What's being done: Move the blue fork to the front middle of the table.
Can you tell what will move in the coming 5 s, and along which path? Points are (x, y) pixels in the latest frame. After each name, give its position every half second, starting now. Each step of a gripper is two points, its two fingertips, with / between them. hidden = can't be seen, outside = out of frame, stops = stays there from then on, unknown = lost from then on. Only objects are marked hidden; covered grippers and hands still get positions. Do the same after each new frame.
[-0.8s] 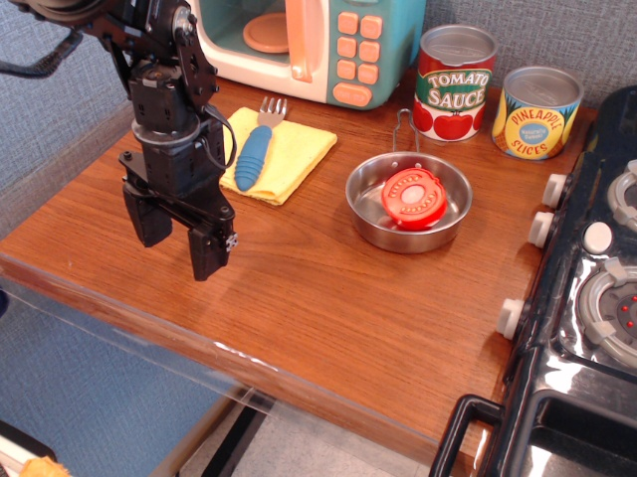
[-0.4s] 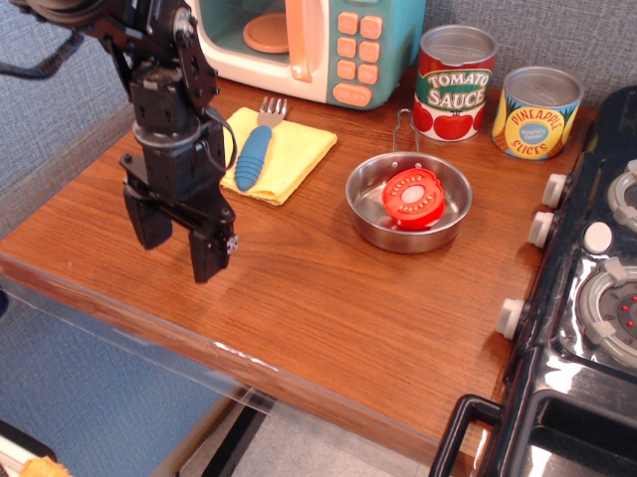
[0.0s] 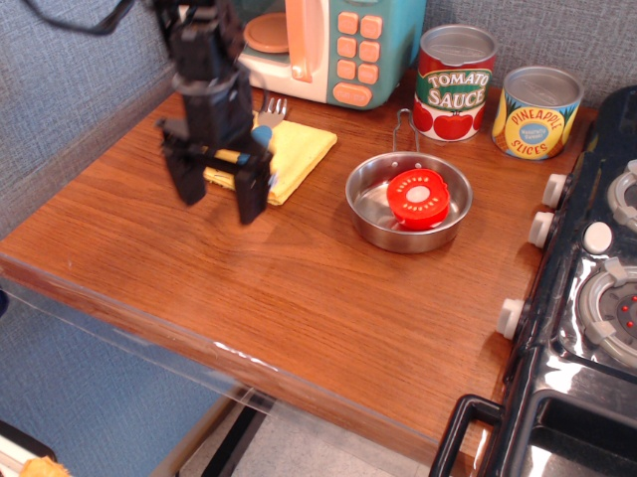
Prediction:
blue-handled fork: (259, 145) (259, 145) (259, 145) (259, 145) (259, 146) (259, 153) (256, 187) (253, 221) (250, 254) (262, 257) (265, 255)
black robot gripper: (191, 201)/(249, 220) (207, 178)/(265, 195) (223, 155)/(281, 170) (234, 147)/(284, 159) (241, 149)/(278, 158) (245, 157)/(272, 164) (242, 189)/(269, 198) (238, 221)/(267, 233) (235, 253)/(264, 267) (240, 259)/(281, 280) (239, 260)/(292, 287)

